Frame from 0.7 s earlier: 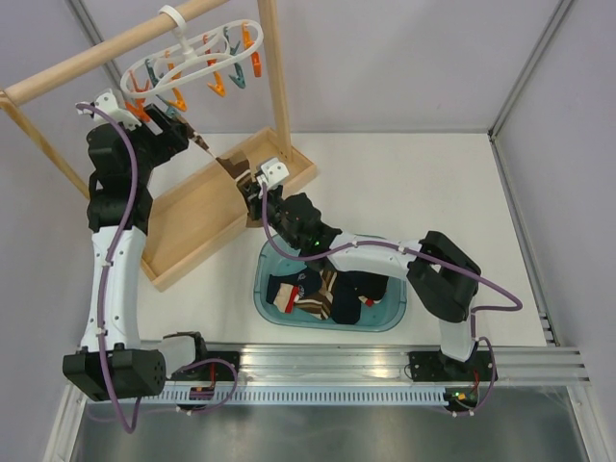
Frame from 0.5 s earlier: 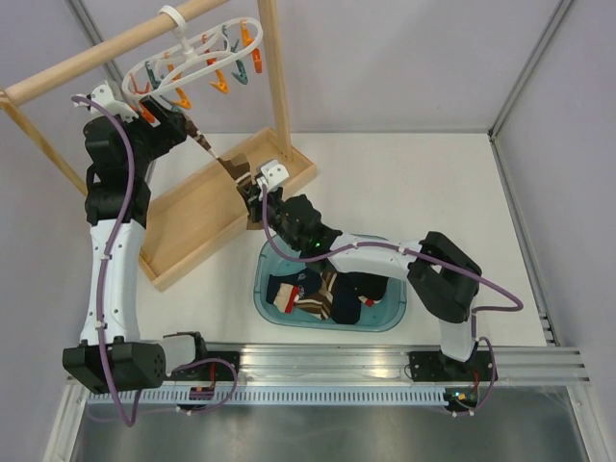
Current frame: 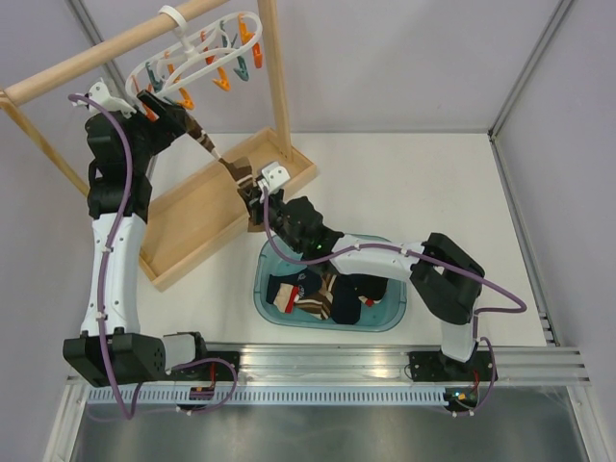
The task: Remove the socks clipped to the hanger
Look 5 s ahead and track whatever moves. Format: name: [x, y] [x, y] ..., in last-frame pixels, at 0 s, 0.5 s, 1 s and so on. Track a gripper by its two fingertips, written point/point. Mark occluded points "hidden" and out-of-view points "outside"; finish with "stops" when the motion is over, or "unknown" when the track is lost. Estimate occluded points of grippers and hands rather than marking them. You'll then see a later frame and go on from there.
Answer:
brown striped sock: [232, 172] [227, 178] [225, 179] [225, 180] [226, 185] [227, 193] [236, 222] [240, 222] [273, 223] [323, 233] [349, 256]
robot's left gripper: [156, 126]/[182, 108] [163, 122]/[184, 104] [167, 121]/[191, 105] [165, 121]/[192, 107] [158, 119]/[181, 105] [168, 113]/[171, 111] [160, 118]/[175, 109] [144, 136]/[177, 117] [142, 184]/[176, 167] [172, 200]/[207, 194] [180, 204]/[214, 199]
robot's right gripper: [239, 188]/[239, 188] [234, 194]/[234, 194] [233, 197]/[233, 197] [231, 198]/[231, 198] [231, 199]/[231, 199] [229, 206]/[229, 206] [226, 215]/[226, 215] [230, 213]/[230, 213] [255, 208]/[255, 208] [332, 211]/[332, 211] [343, 254]/[343, 254]

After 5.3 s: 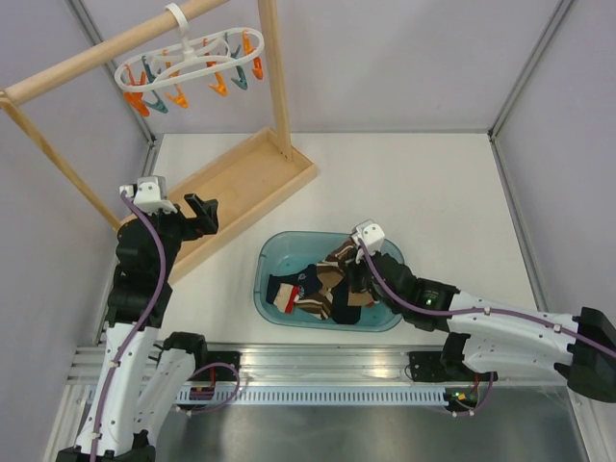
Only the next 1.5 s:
robot's right gripper: [339, 262]/[340, 262] [327, 270]/[358, 256] [366, 234]/[399, 227] [433, 204]/[465, 211]

